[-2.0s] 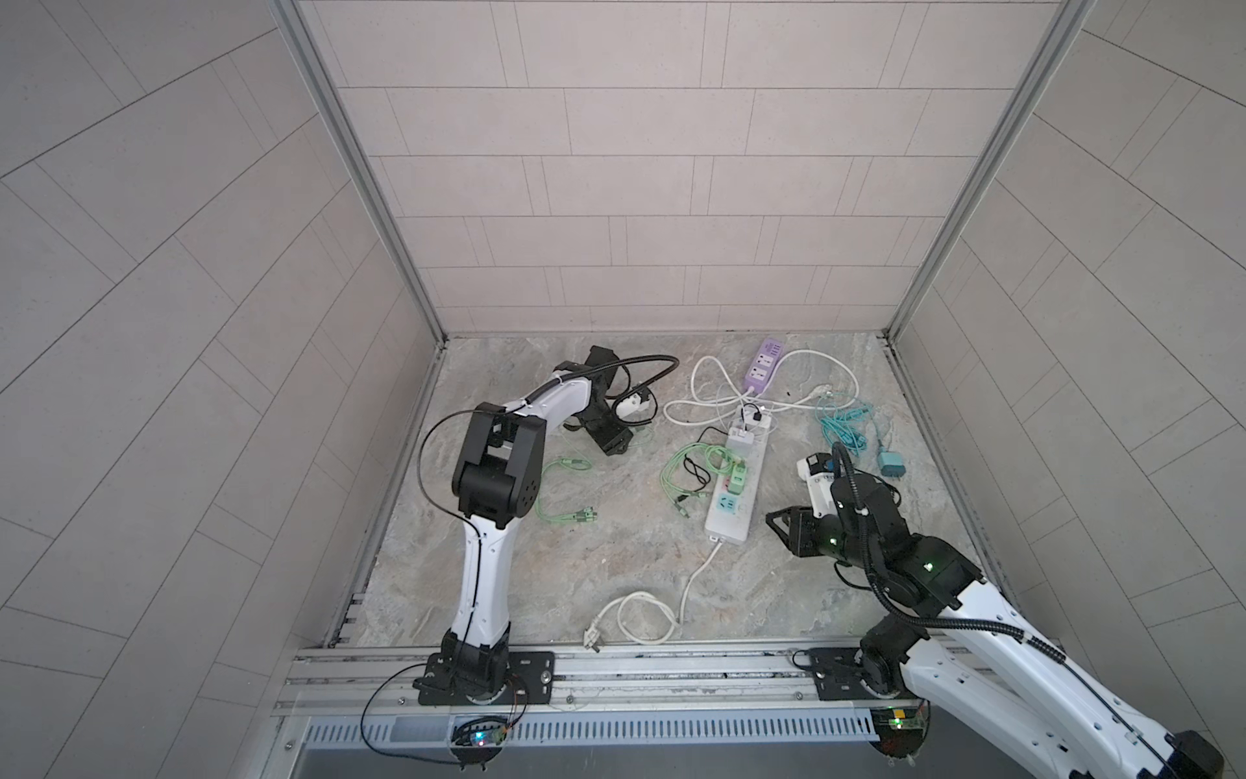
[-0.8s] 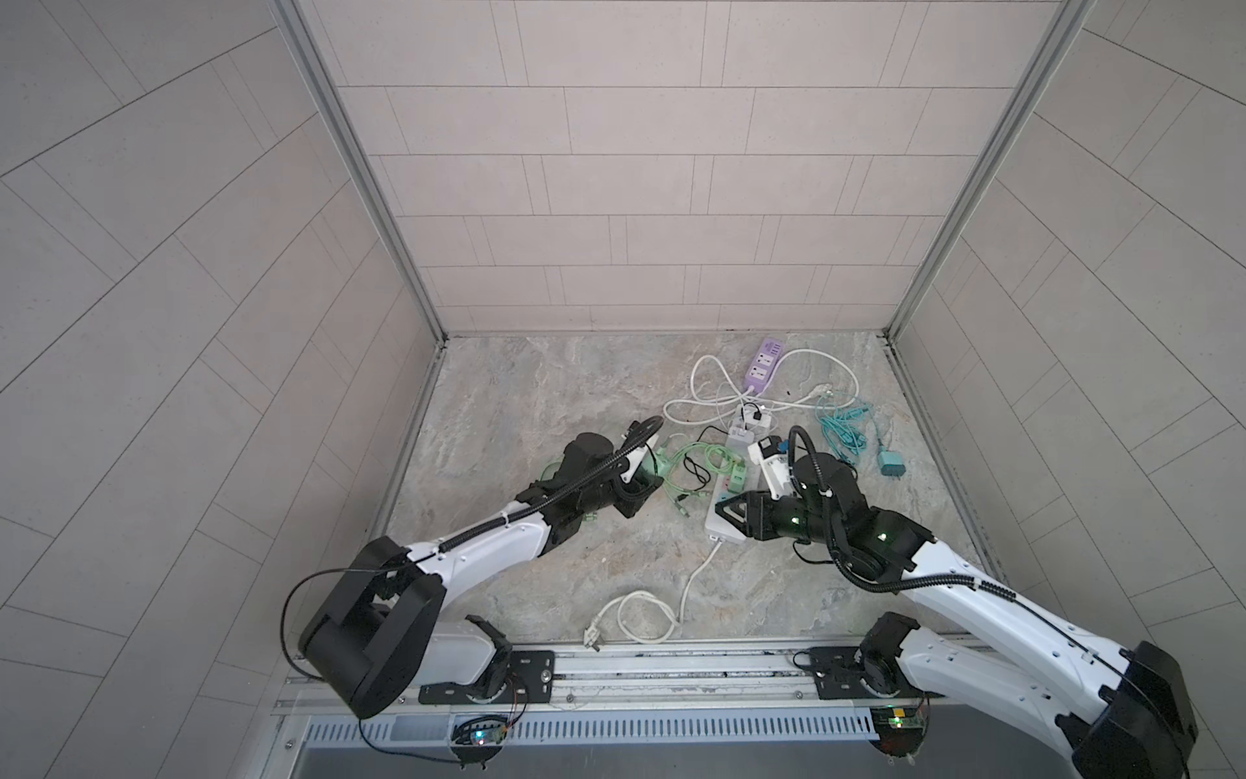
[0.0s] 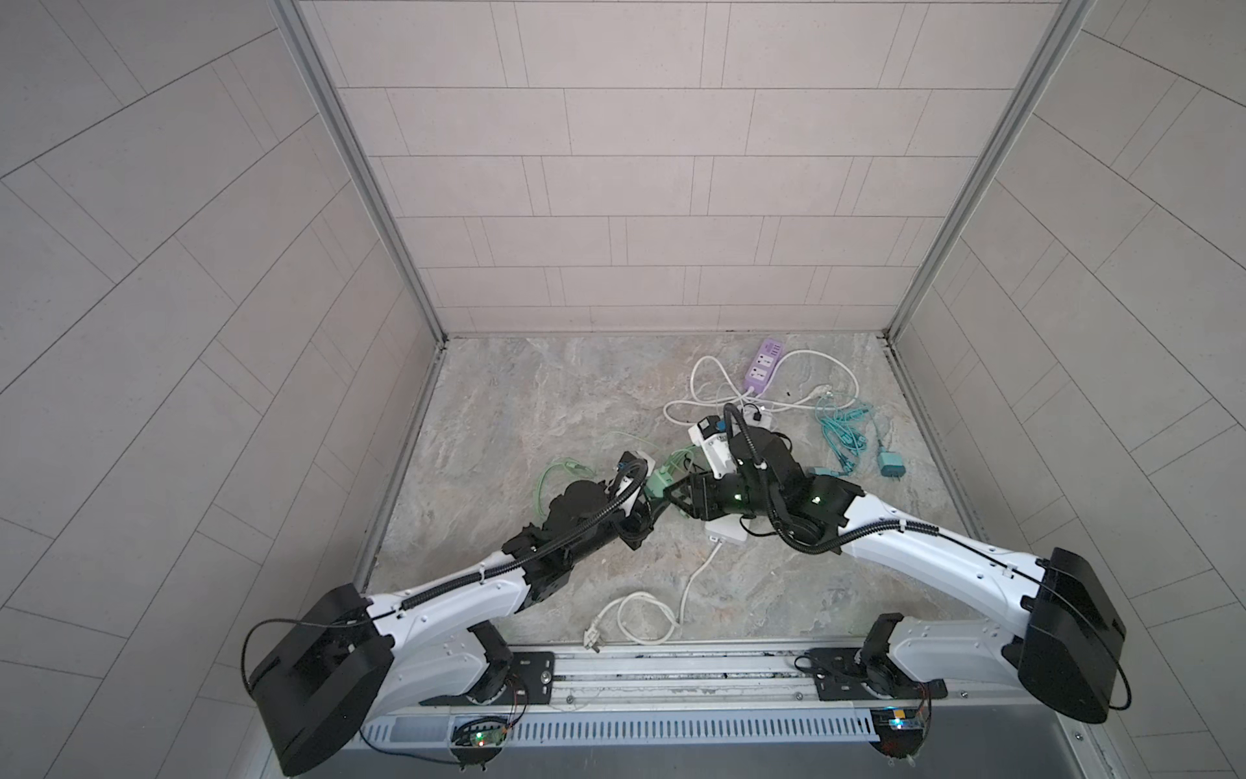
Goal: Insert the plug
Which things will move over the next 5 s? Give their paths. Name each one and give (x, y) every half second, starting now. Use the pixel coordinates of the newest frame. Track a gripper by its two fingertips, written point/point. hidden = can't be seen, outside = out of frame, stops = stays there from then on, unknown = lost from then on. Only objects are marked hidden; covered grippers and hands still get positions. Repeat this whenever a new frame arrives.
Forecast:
green charger plug: (658, 487) (662, 497) (681, 499) hidden hidden hidden (732, 491) stops
left gripper: (652, 489)/(666, 502) (654, 497)/(668, 510) (652, 501)/(679, 516) (660, 499)/(683, 514) (673, 501)/(693, 515) (694, 504)/(715, 517) (706, 498)/(726, 508) (706, 488)/(722, 497) (703, 476)/(715, 486) stops
right gripper: (666, 485)/(668, 499) (658, 491)/(662, 504) (674, 491)/(677, 506) (704, 494)/(709, 513) (721, 498)/(727, 519) (720, 493)/(726, 514) stops

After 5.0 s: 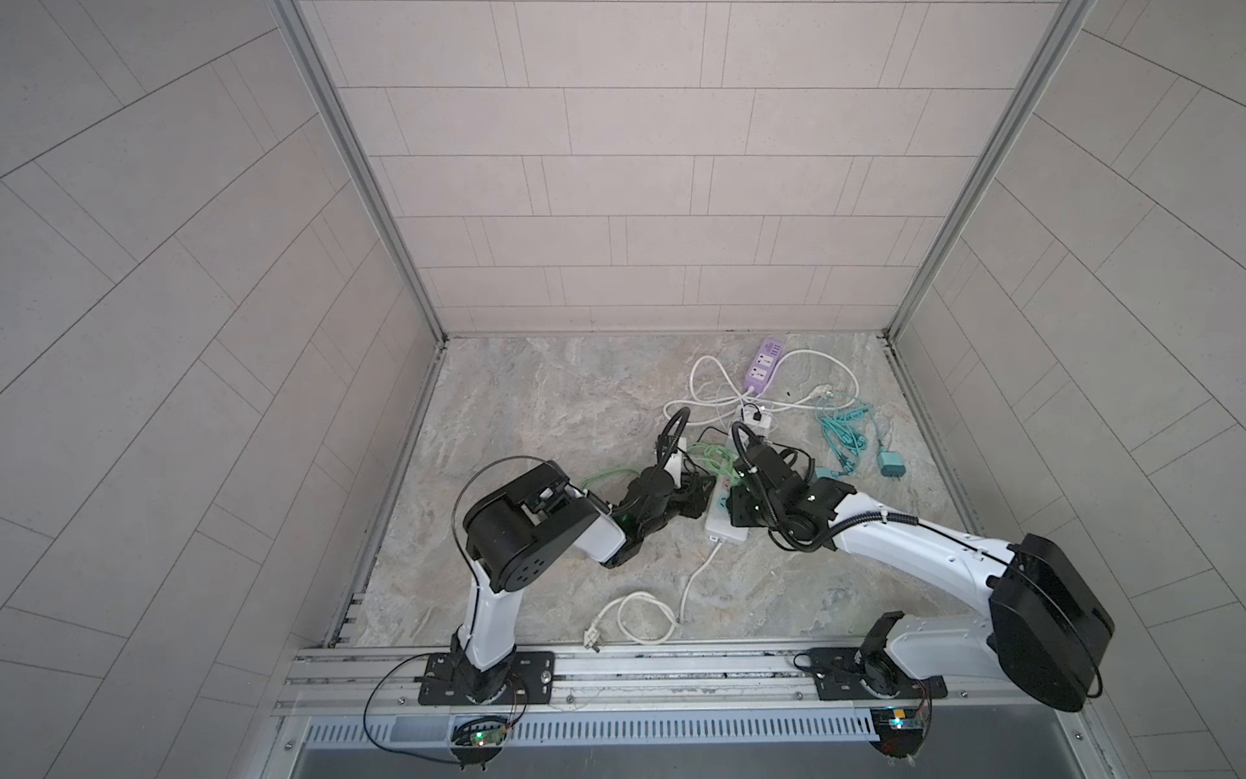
left gripper: (705, 471)/(716, 481) (702, 481)/(714, 490) (704, 495)/(718, 506) (714, 508)/(730, 520) (714, 511)/(729, 522) (711, 511)/(725, 522) (707, 512)/(721, 522) (705, 511)/(718, 521) stops

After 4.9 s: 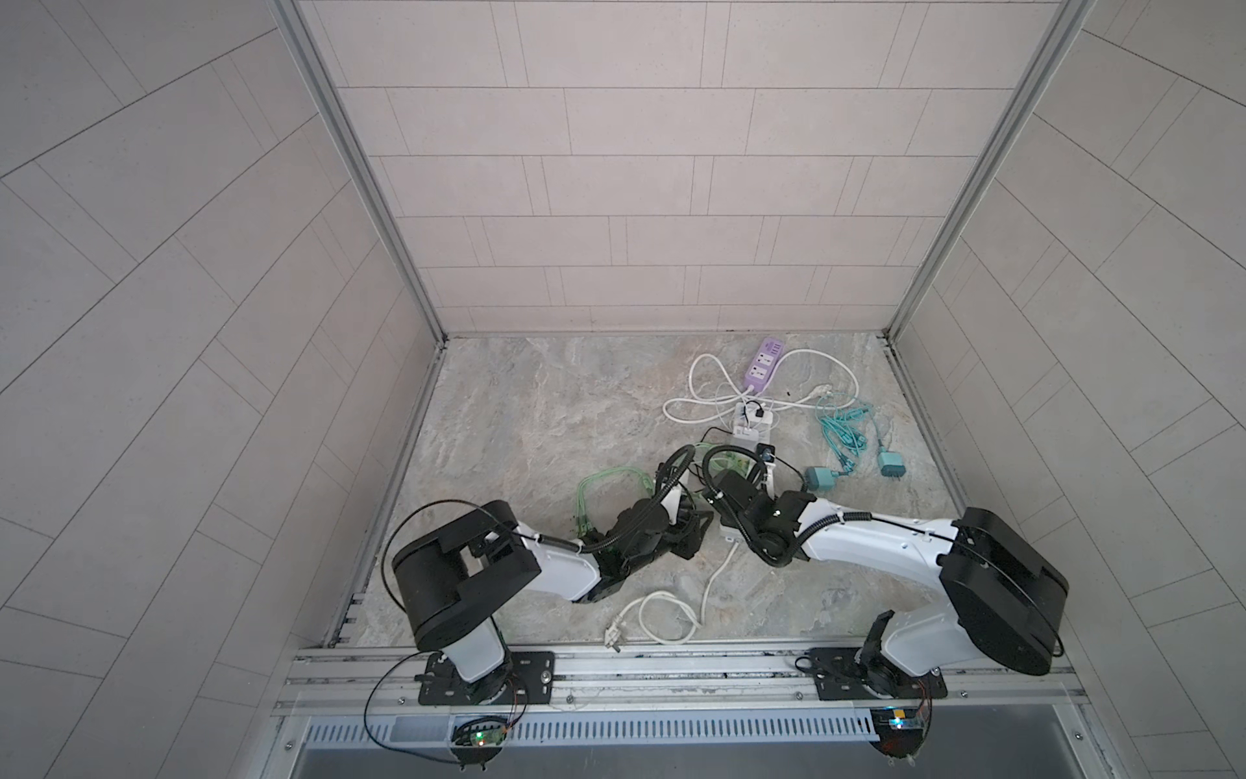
green charger plug: hidden hidden hidden hidden hidden hidden (635, 485) hidden hidden (594, 411) (594, 411)
white power strip: (746, 471) (740, 462) (709, 446) (631, 450) (631, 455) (633, 458) (633, 458) (630, 452) (617, 421) (600, 391) (600, 391)
left gripper: (701, 506)/(714, 516) (693, 499)/(705, 508) (646, 483)/(658, 487) (598, 475)/(611, 479) (591, 482)/(605, 487) (601, 504)/(616, 514) (621, 528)/(634, 539) (636, 512)/(648, 523) (618, 462)/(632, 473) (580, 418)/(592, 432) (582, 459)/(593, 474)
right gripper: (726, 499)/(746, 504) (716, 493)/(738, 499) (685, 481)/(707, 487) (621, 487)/(642, 489) (621, 487)/(642, 487) (632, 490)/(650, 495) (676, 486)/(684, 511) (756, 504)/(764, 525) (780, 507)/(788, 526) (776, 498)/(783, 515) (764, 496)/(769, 511)

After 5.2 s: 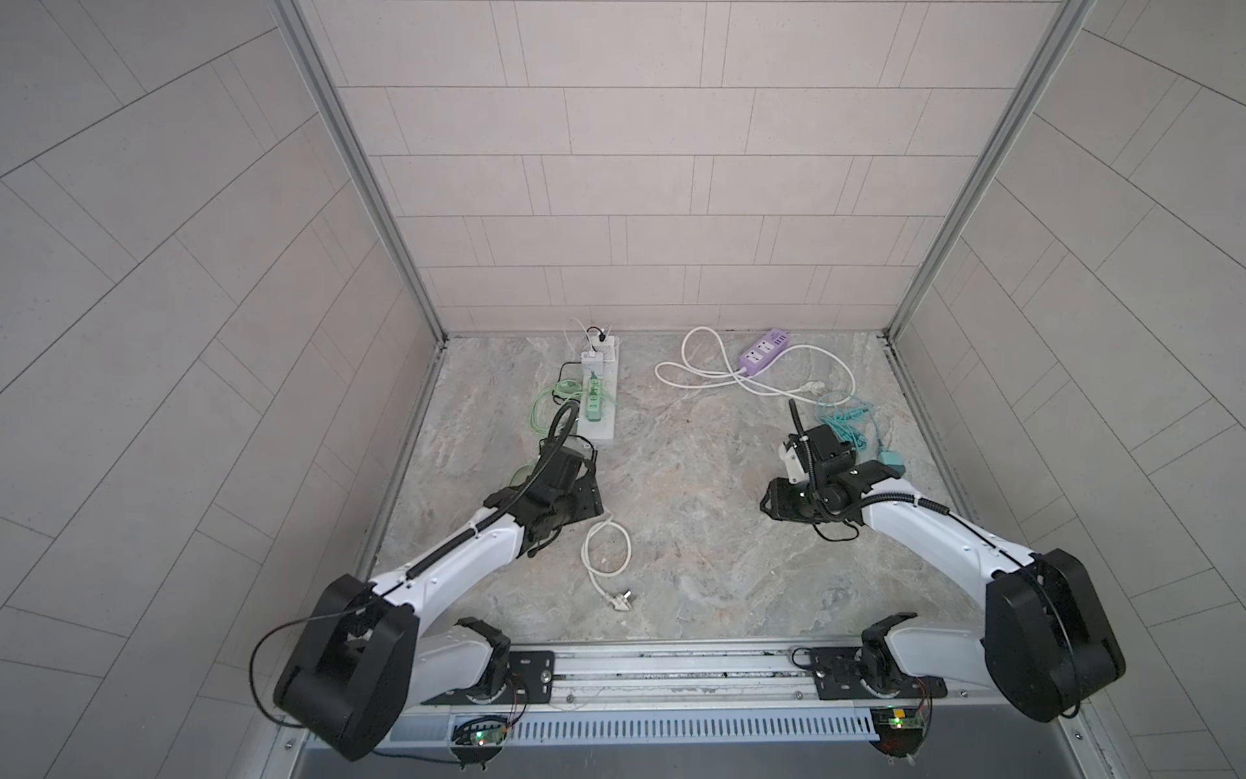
green charger plug: (594, 411) (594, 411) (582, 396) (567, 379) (554, 369) (545, 361) stops
white power strip: (600, 391) (600, 391) (596, 380) (591, 368) stops
left gripper: (588, 487)/(600, 502) (593, 533)/(601, 549) (578, 509)/(588, 524) (556, 466)/(568, 480) (524, 442)/(537, 454) (503, 419)/(518, 430) (506, 423)/(520, 433) (518, 445)/(532, 458) (529, 457)/(543, 474) (538, 465)/(552, 485) (542, 470)/(556, 490)
right gripper: (761, 499)/(765, 512) (761, 503)/(765, 517) (763, 509)/(768, 522) (765, 514)/(771, 526) (765, 514)/(772, 527) (767, 489)/(775, 502) (767, 420)/(773, 433) (757, 366)/(766, 381) (747, 356)/(763, 373) (738, 350)/(759, 369) (726, 372)/(747, 385)

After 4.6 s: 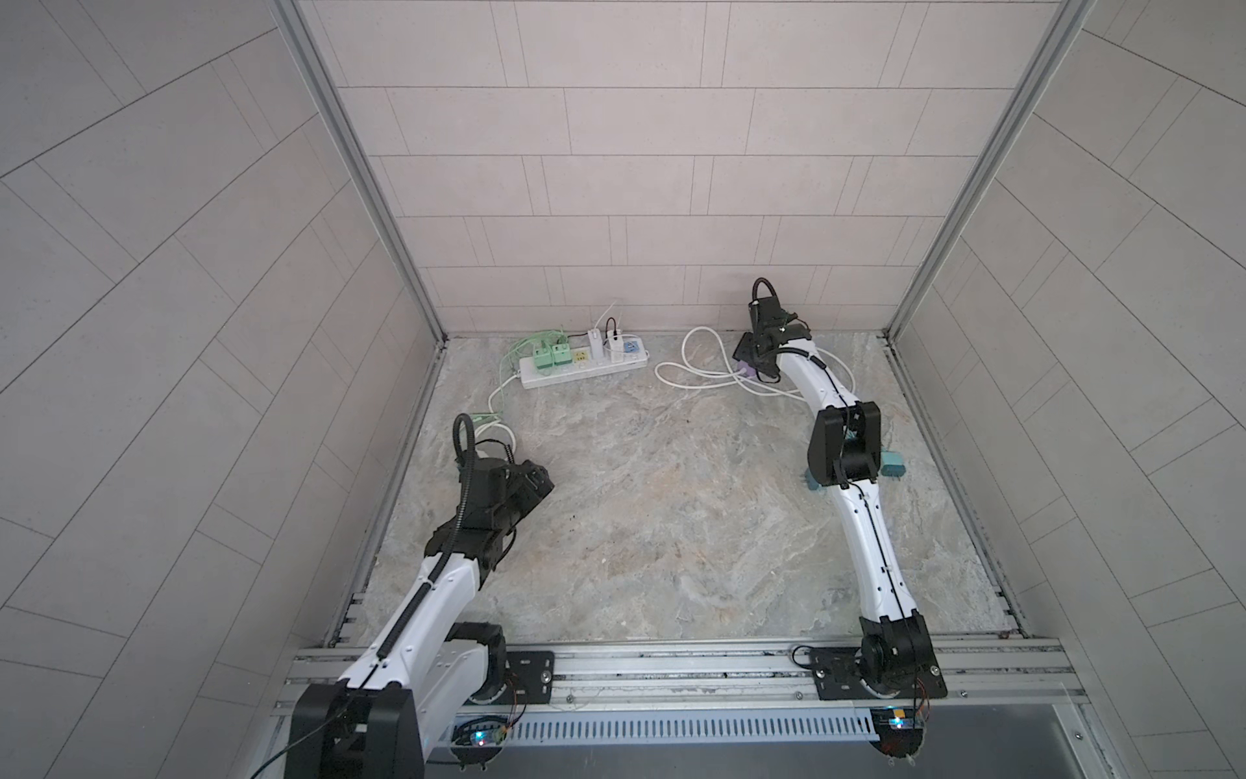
purple power strip: (761, 352) (742, 367) (722, 382) (716, 456) (754, 499) (727, 483) (678, 478) stops
left gripper: (539, 465)/(553, 485) (543, 471)/(557, 492) (547, 477)/(561, 499) (550, 485)/(562, 508) (552, 486)/(563, 510) (555, 480)/(565, 506) (558, 471)/(568, 498) (573, 471)/(580, 503) (637, 482)/(634, 518) (669, 485)/(676, 506) (670, 485)/(682, 506)
right gripper: (736, 351)/(757, 370) (723, 377)/(745, 389) (711, 403)/(732, 407) (712, 489)/(735, 493) (748, 538)/(771, 536) (717, 523)/(741, 521) (670, 513)/(694, 510) (699, 488)/(709, 508) (792, 491)/(794, 510) (820, 474)/(822, 492) (808, 454)/(814, 473)

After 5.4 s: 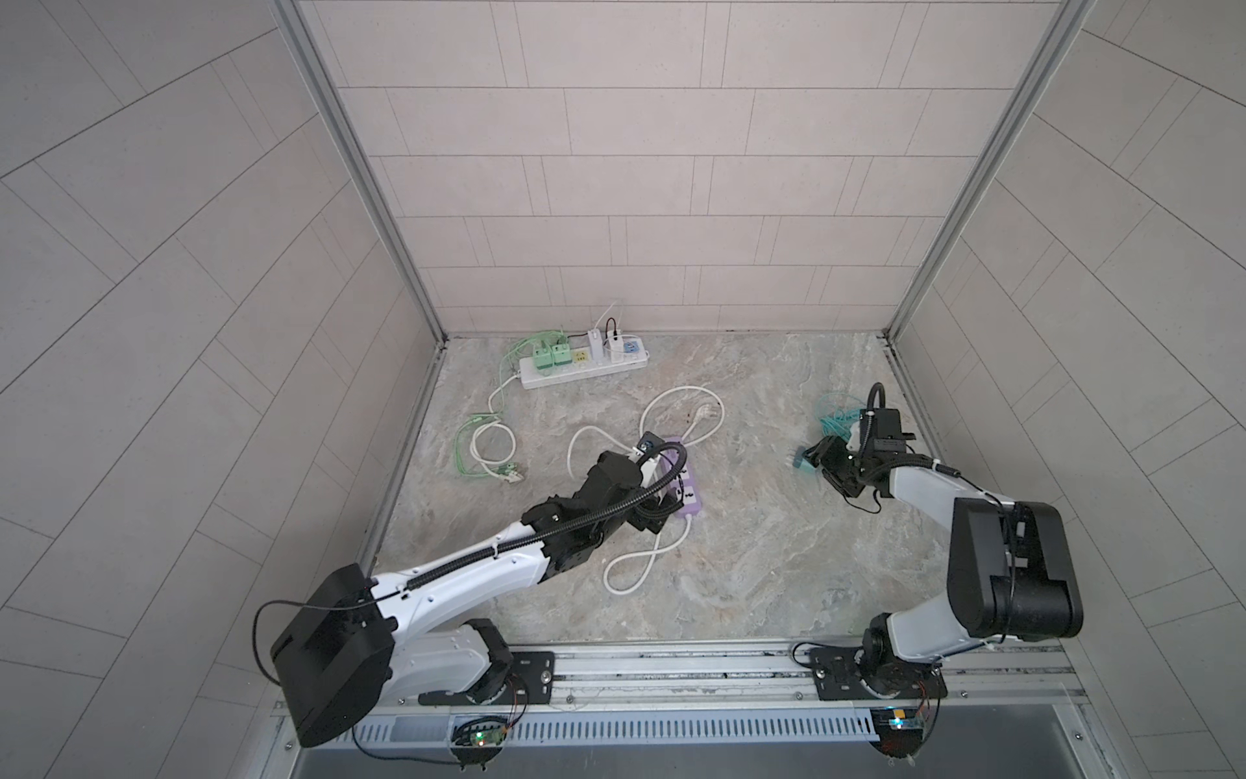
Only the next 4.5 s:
teal charger plug: (806, 460) (806, 454) (805, 446) (801, 439) (801, 440) (789, 446) (770, 484) (764, 519) hidden hidden
left gripper: (670, 485)/(681, 506) (669, 485)/(682, 506) (668, 485)/(685, 504) (668, 485)/(692, 495) (668, 485)/(694, 491) (669, 486)/(697, 488) (683, 500)/(708, 494) (717, 519)/(738, 505) (753, 516)/(777, 500) (769, 506)/(792, 489)
right gripper: (808, 450)/(816, 469) (808, 444)/(817, 463) (807, 435)/(817, 454) (804, 429)/(813, 447) (802, 427)/(814, 445) (786, 432)/(802, 449) (766, 468)/(783, 485) (773, 490)/(787, 509) (797, 483)/(808, 506) (808, 485)/(818, 510)

